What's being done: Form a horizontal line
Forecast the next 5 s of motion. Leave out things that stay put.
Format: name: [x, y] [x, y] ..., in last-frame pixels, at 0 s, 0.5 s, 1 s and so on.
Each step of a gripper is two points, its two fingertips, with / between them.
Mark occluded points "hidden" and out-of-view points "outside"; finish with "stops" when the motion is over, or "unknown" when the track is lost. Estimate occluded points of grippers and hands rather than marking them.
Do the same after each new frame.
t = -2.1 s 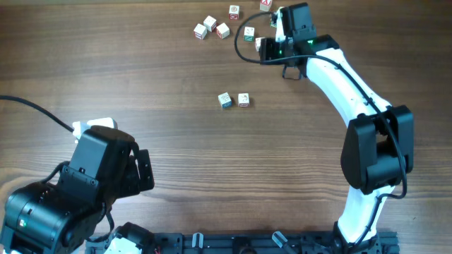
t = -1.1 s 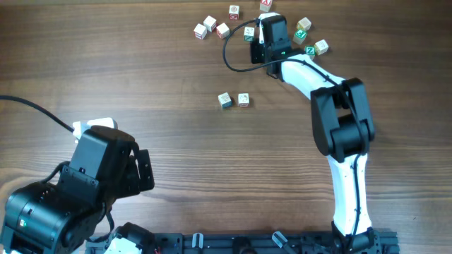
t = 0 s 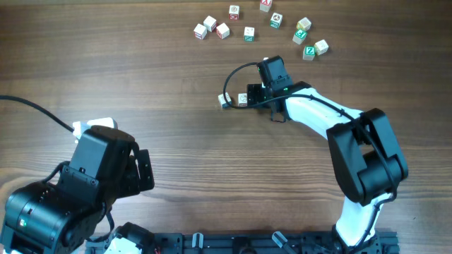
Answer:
right gripper: [254, 96]/[266, 95] [256, 82]/[275, 82] [215, 108]/[230, 101] [217, 107]/[232, 99] [219, 105]/[231, 99] [220, 104]/[231, 99] [221, 103]/[231, 99] [221, 104]/[232, 101] [222, 102]/[234, 100] [226, 99]/[236, 97] [230, 96]/[239, 94]

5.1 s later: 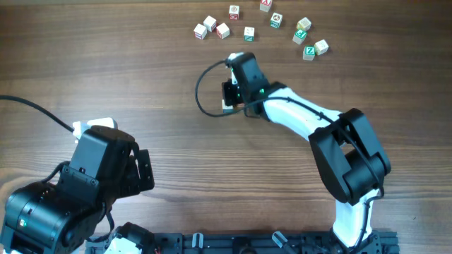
right gripper: [230, 95]/[239, 94] [230, 112]/[234, 111] [227, 115]/[231, 115] [226, 111]/[230, 110] [226, 110]/[230, 109] [228, 109]/[231, 108] [228, 108]/[232, 107] [235, 115]/[238, 114] [244, 89]/[247, 89] [255, 87]/[258, 88] [266, 93]/[269, 94]

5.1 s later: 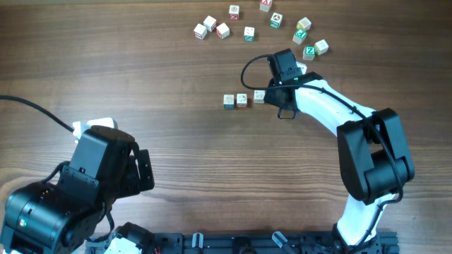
white block with pale side: [259, 97] [259, 97] [259, 98] [258, 99] [257, 100] [257, 100] [255, 100] [252, 101] stops
right gripper: [268, 94]/[271, 95] [263, 88]/[266, 90] [261, 90]/[264, 91] [259, 92]/[262, 92] [257, 94]/[260, 94] [261, 98]/[264, 98] [261, 99]/[264, 100] [257, 99]/[260, 100] [255, 99]/[258, 100] [254, 99]/[257, 100] [255, 93]/[258, 93]

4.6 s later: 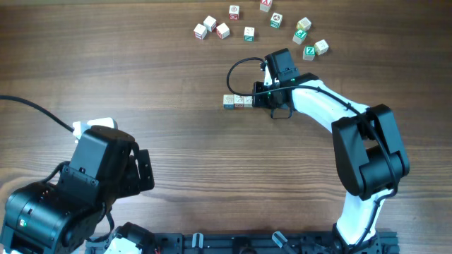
right gripper: [254, 99]/[257, 100] [255, 91]/[258, 92] [253, 84]/[256, 85] [242, 85]/[245, 86] [235, 89]/[238, 89] [235, 92]/[238, 92] [236, 93]/[239, 93] [237, 95]/[239, 95] [237, 95]/[239, 95] [245, 90]/[247, 91] [247, 90]/[250, 91]

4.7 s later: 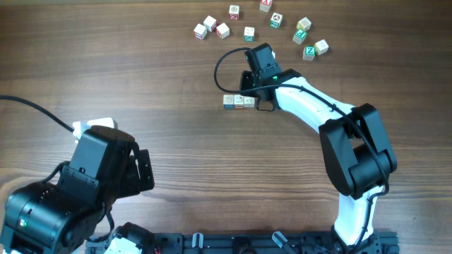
left gripper: [92, 159]/[143, 158] [92, 159]/[143, 158] [92, 159]/[143, 158] [92, 159]/[143, 158] [92, 159]/[143, 158] [92, 159]/[143, 158] [92, 159]/[143, 158] [92, 159]/[143, 158] [92, 159]/[143, 158] [92, 159]/[143, 158] [93, 146]/[143, 142]
right gripper: [248, 88]/[251, 89] [247, 91]/[250, 92] [246, 93]/[249, 94] [248, 87]/[251, 88] [280, 63]/[289, 65] [398, 69]/[425, 74] [400, 101]/[450, 108] [381, 109]/[429, 115] [357, 120]/[396, 127] [346, 124]/[382, 132] [346, 124]/[382, 132]

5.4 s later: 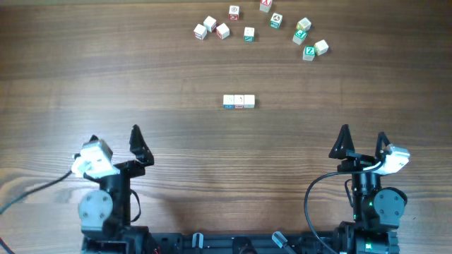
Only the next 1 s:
left gripper: [94, 135]/[136, 125] [106, 136]/[147, 131] [107, 135]/[148, 131]

